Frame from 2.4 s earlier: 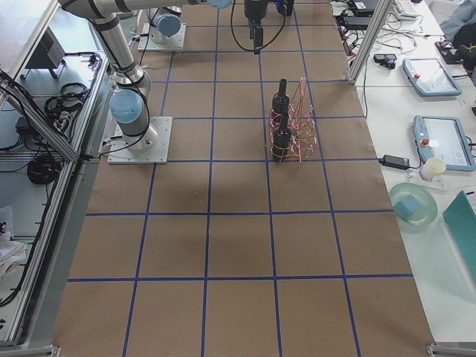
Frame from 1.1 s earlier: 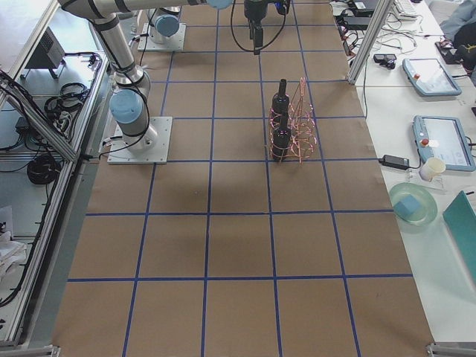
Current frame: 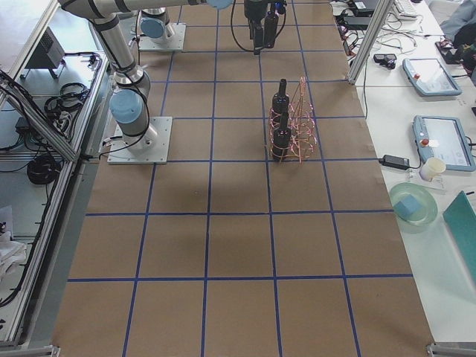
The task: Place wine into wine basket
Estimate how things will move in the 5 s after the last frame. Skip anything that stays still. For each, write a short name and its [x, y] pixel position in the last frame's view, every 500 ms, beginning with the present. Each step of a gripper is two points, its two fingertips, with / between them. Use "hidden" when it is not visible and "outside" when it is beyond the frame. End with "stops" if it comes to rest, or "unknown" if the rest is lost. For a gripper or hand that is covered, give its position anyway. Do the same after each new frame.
dark wine bottle: [271, 28] [263, 37] [256, 45] [252, 49] stops
robot's left gripper: [270, 12]/[272, 15] [261, 24]/[262, 27] [257, 28]/[258, 31] [255, 29]/[256, 33] [259, 17]/[262, 26] outside outside outside outside outside outside
robot's right gripper: [253, 41]/[257, 55] [253, 41]/[257, 55] [253, 41]/[257, 56] [253, 41]/[257, 56] [253, 41]/[257, 55] [254, 35]/[256, 49] [253, 21]/[252, 34] [247, 13]/[245, 24] [245, 18]/[243, 29] [248, 23]/[247, 34] [252, 24]/[251, 35]

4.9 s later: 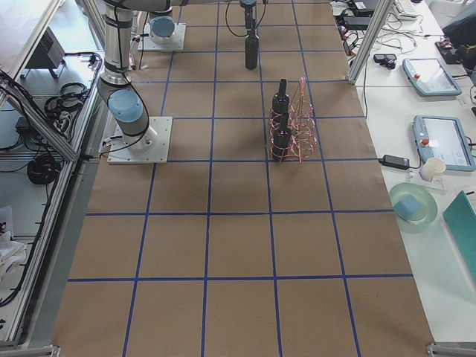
dark wine bottle: [251, 50] [251, 50] [251, 50] [251, 50] [251, 50] [252, 49] [253, 46] [252, 58] [254, 71] [276, 85] [288, 92]
robot's right gripper: [250, 24]/[249, 35] [254, 25]/[253, 37] [254, 27]/[253, 37] [253, 29]/[252, 37] [253, 30]/[252, 36] [253, 31]/[253, 35] [254, 27]/[254, 31] [253, 35]/[252, 39] [255, 47]/[255, 52] [276, 59]/[277, 65] [291, 67]/[292, 73]

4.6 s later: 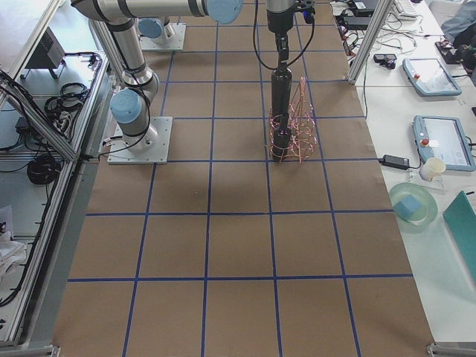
dark wine bottle: [281, 89] [290, 92] [289, 96] [287, 100] [287, 104] [288, 106] [287, 109] [286, 113] [284, 117] [282, 120] [281, 122]
robot's right gripper: [280, 62]/[281, 67] [292, 68]/[293, 74] [293, 76]/[294, 82] [290, 80]/[291, 86] [289, 83]/[290, 89] [290, 86]/[291, 92] [289, 87]/[291, 93] [287, 92]/[288, 98] [287, 98]/[288, 104] [285, 103]/[286, 109] [284, 104]/[286, 111]

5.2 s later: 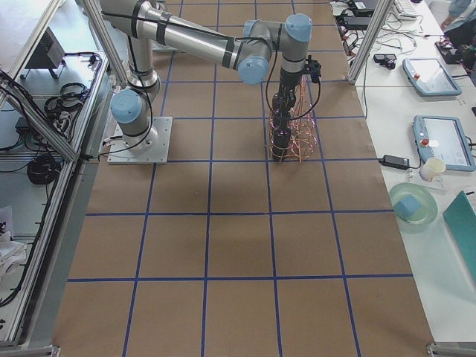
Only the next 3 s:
robot's right gripper: [286, 100]/[288, 110] [283, 67]/[284, 83] [266, 40]/[265, 54] stops

